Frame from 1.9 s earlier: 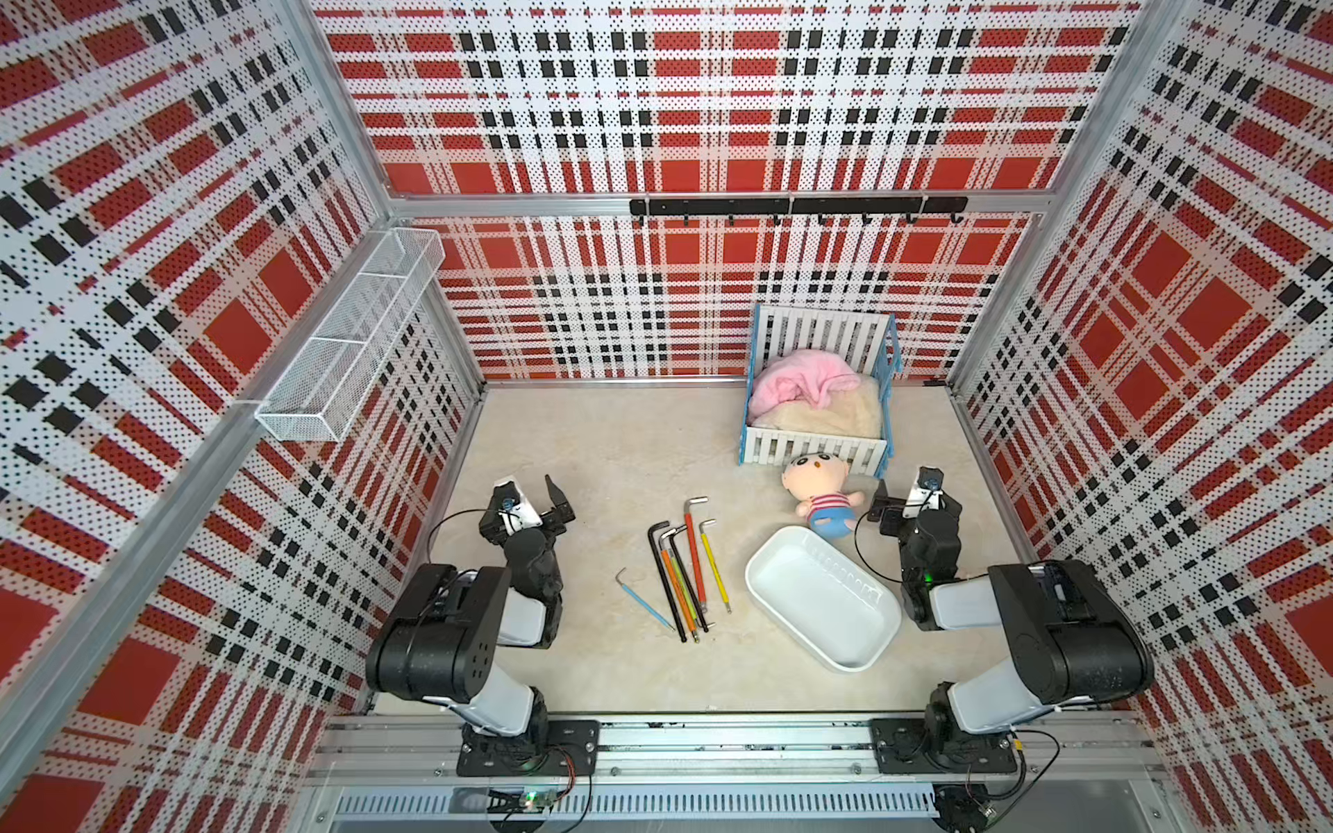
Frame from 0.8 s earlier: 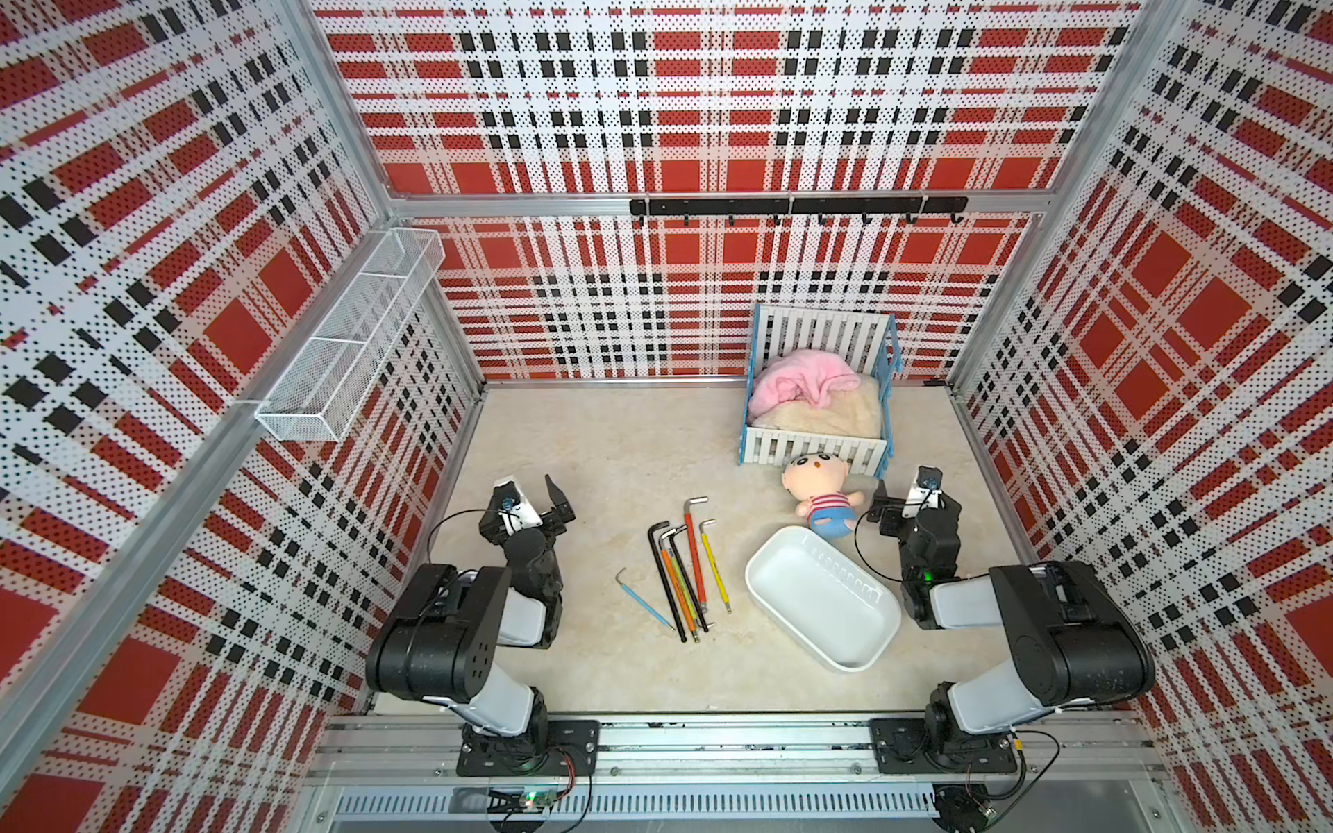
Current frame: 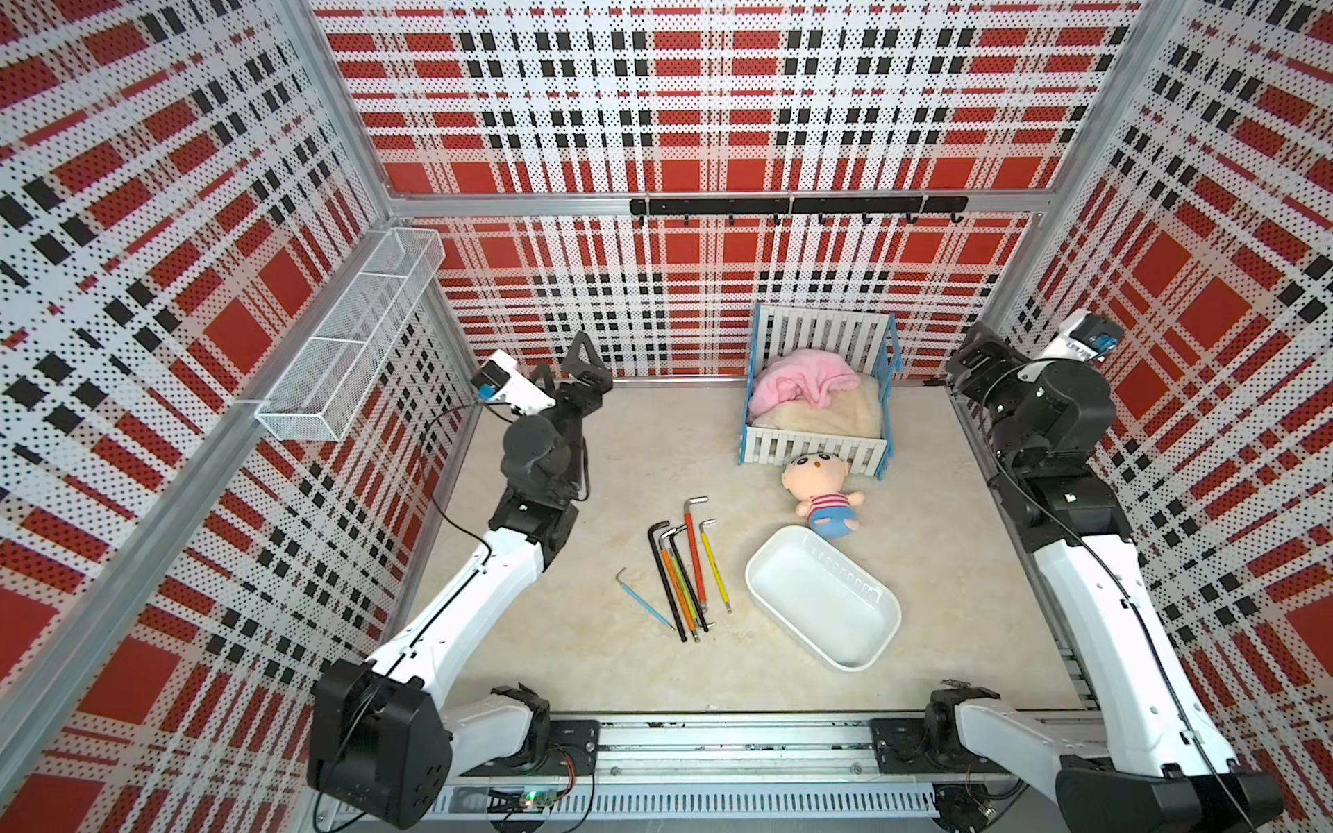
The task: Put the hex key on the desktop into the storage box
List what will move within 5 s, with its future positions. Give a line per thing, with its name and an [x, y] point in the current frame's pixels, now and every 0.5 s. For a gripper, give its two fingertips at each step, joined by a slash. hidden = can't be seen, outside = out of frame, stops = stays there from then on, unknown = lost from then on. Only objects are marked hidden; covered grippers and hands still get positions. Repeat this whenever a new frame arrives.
yellow hex key: [714, 566] [714, 566] [714, 566] [714, 566] [714, 566] [714, 568] [713, 569] [712, 547] [732, 521] [800, 552] [834, 583]
robot's left gripper: [544, 365]/[583, 336] [612, 448]/[656, 423] [589, 502]/[633, 480] [573, 515]/[617, 492] [571, 515]/[614, 492] [571, 515]/[614, 492] [571, 515]/[614, 492] [577, 515]/[618, 504] [600, 546]/[633, 544] [595, 577]/[626, 579] [590, 575]/[622, 577]
robot's right gripper: [964, 328]/[1021, 361] [773, 436]/[811, 440] [709, 505]/[726, 502] [701, 536]/[717, 534] [701, 547]/[714, 545] [705, 550]/[711, 549] [707, 548]/[711, 548] [705, 528]/[710, 528] [711, 482]/[716, 481] [783, 516]/[788, 514] [808, 555]/[811, 552]

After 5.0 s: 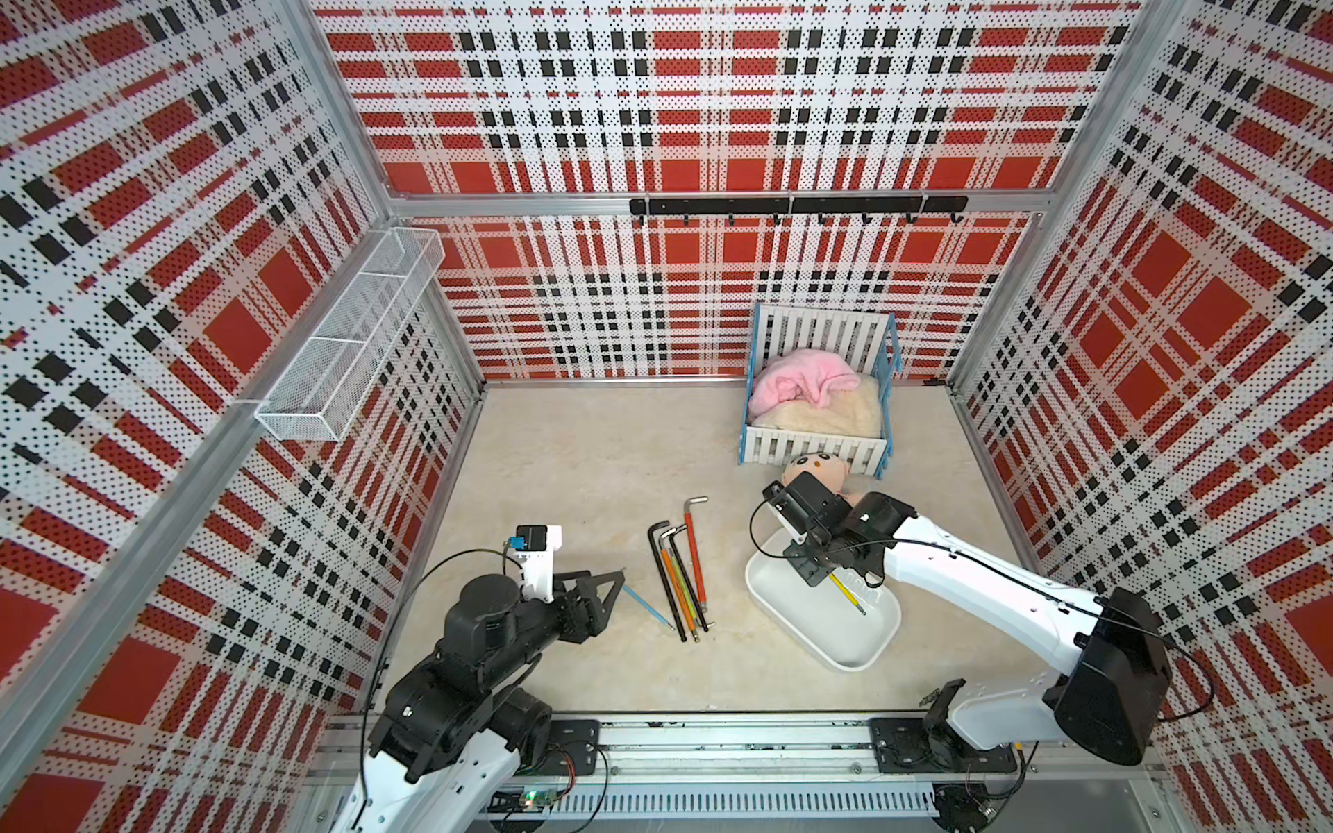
yellow hex key: [835, 581] [823, 608] [814, 613] [806, 617] stops
robot's right gripper: [807, 552]/[811, 549] [792, 585]/[795, 581] [784, 605]/[787, 601] [778, 610]/[789, 598] [766, 554]/[783, 540] [704, 504]/[726, 500] [688, 534]/[703, 531] stops

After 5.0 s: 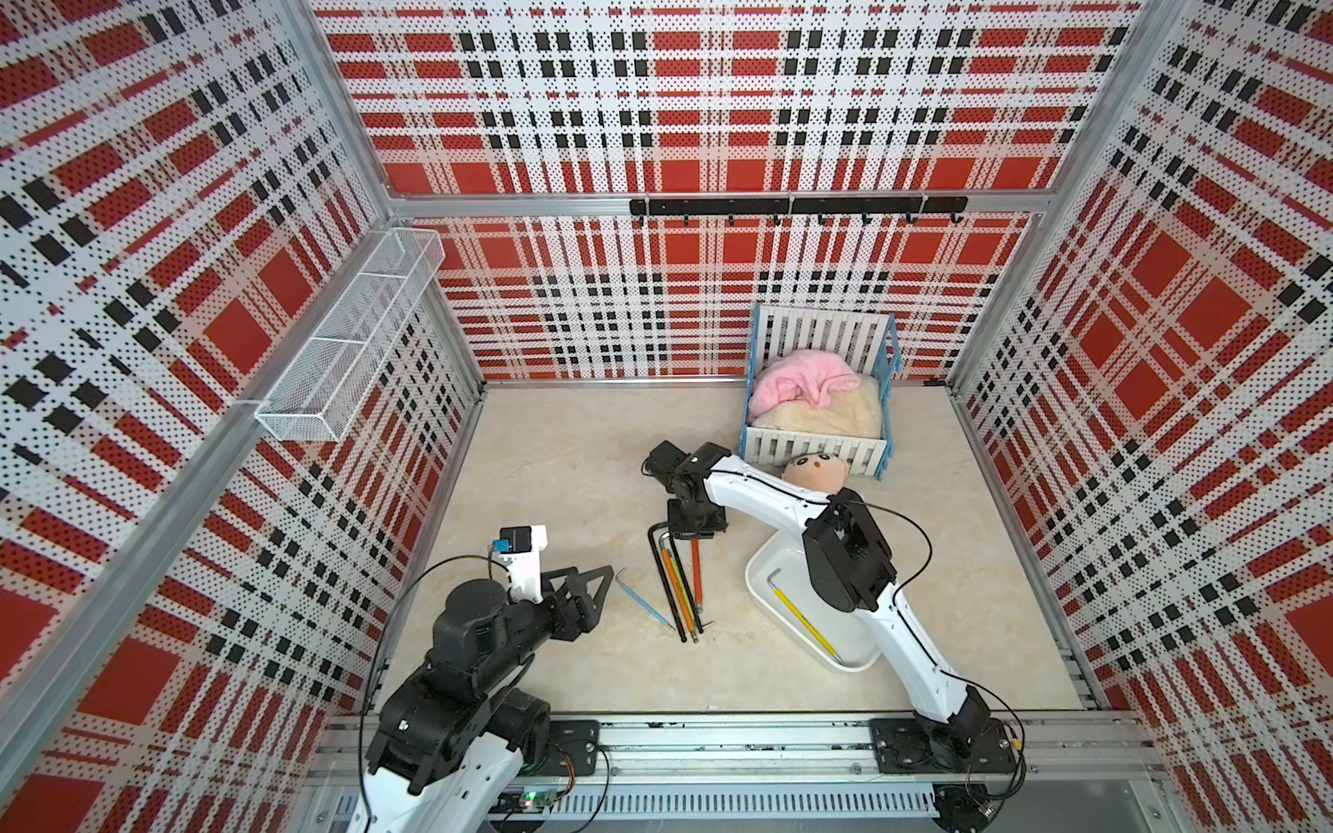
red hex key: [696, 554] [704, 541] [714, 523] [771, 535] [813, 567] [830, 602] [825, 614] [821, 618] [815, 615] stops
robot's right gripper: [692, 535]/[699, 535] [701, 518]/[708, 518] [706, 493]/[713, 492] [744, 484]/[752, 482] [790, 538]/[796, 533] [798, 580]/[803, 574] [789, 590]/[793, 584] [789, 599]/[794, 593] [787, 602]/[792, 596] [780, 607]/[793, 593] [771, 583]/[791, 566]

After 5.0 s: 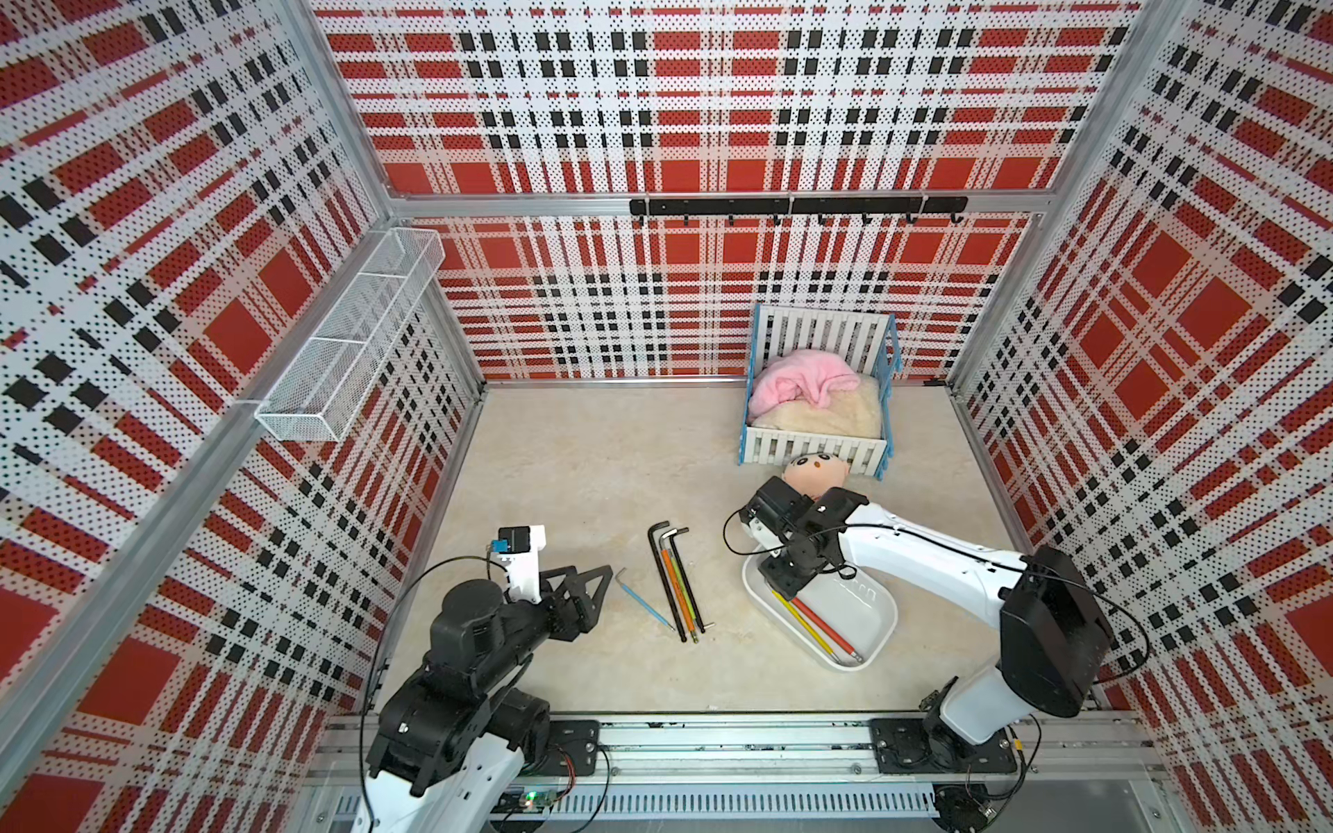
black hex key: [685, 577] [685, 577] [685, 577] [685, 577] [688, 575] [695, 575] [698, 575] [700, 572] [710, 555] [721, 539] [756, 546]
robot's right gripper: [774, 588]/[793, 570] [705, 536]/[726, 524] [679, 556]/[690, 550] [674, 562]/[687, 555] [676, 560]/[683, 557] [680, 559]/[694, 554] [687, 556]/[691, 555] [692, 551]/[696, 550] [711, 532]/[715, 531] [710, 515]/[714, 514] [741, 513]/[745, 511]

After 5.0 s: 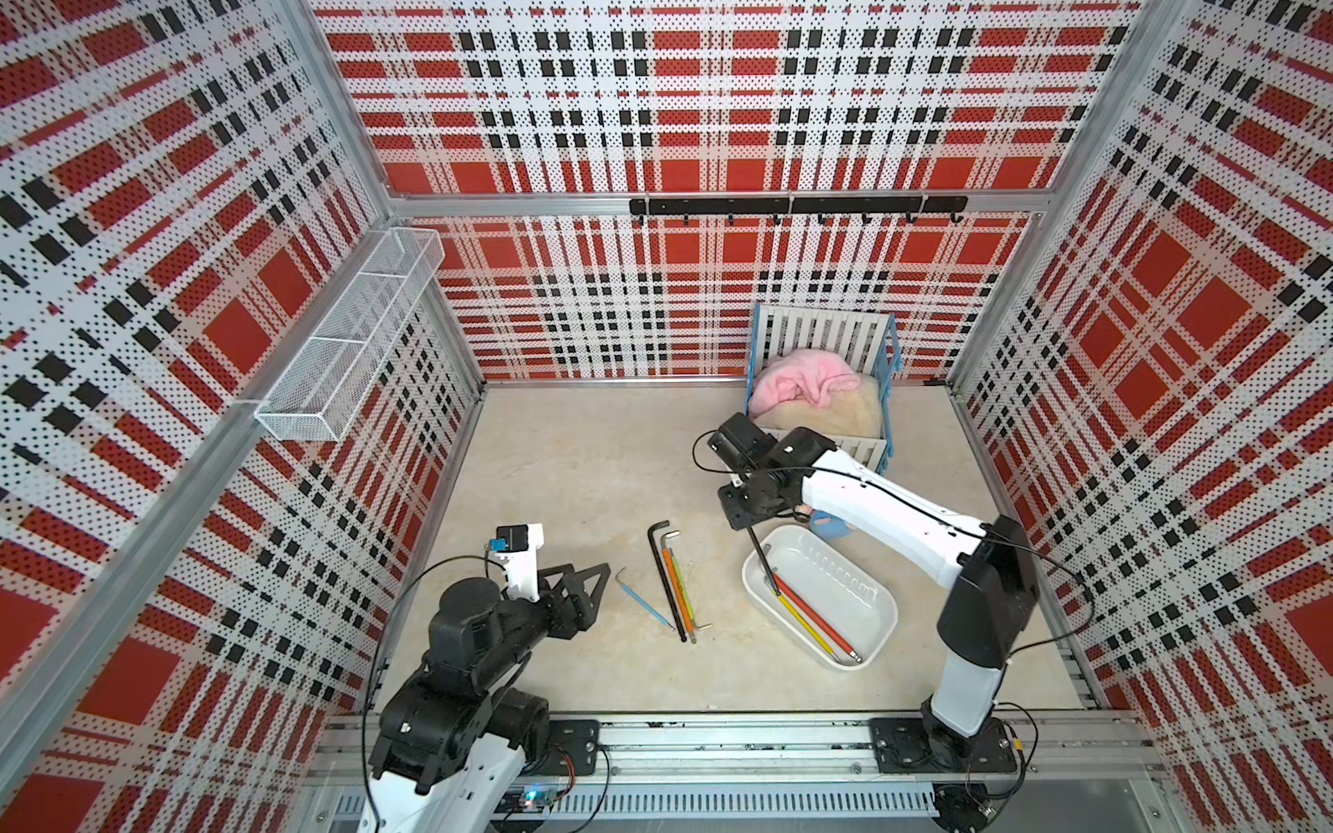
black hex key: [756, 546] [814, 581] [823, 598] [819, 602] stops
robot's right gripper: [740, 513]/[744, 511] [788, 554]/[792, 551] [794, 575]/[797, 572] [794, 583]/[797, 580] [795, 587]/[798, 584] [792, 584]/[800, 577] [763, 530]/[778, 522] [683, 562]/[694, 557] [684, 588]/[695, 583] [684, 601]/[694, 595] [678, 602]/[691, 595]

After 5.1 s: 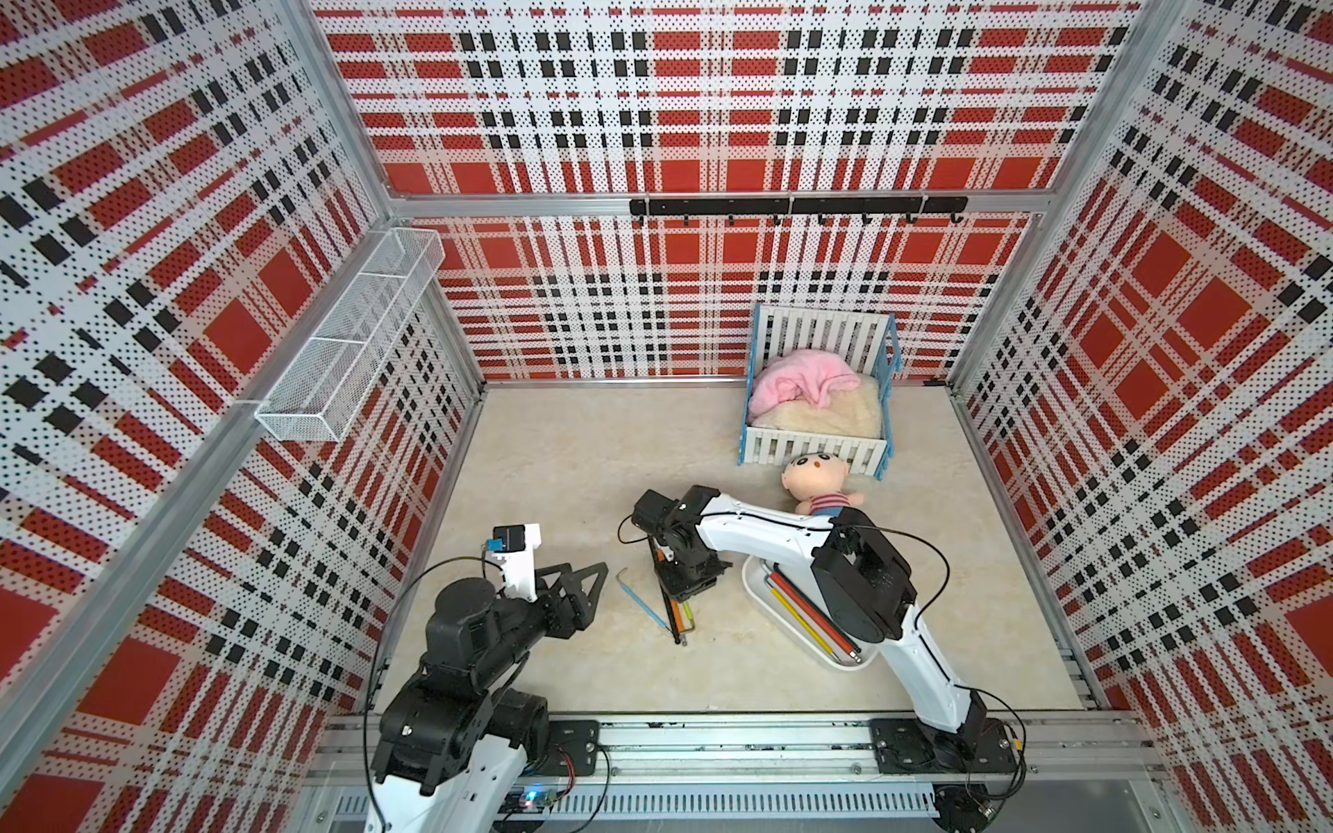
green hex key: [683, 596] [689, 591] [689, 591] [696, 579] [704, 560] [760, 554] [800, 573] [812, 587] stops
robot's right gripper: [679, 601]/[692, 595] [689, 595]/[694, 593] [690, 593]/[694, 592] [693, 581]/[696, 580] [701, 557]/[705, 555] [759, 546]/[762, 544] [801, 572]/[804, 570] [814, 586]/[817, 584] [816, 596]/[819, 594] [809, 585]/[821, 578] [751, 544]/[763, 538]

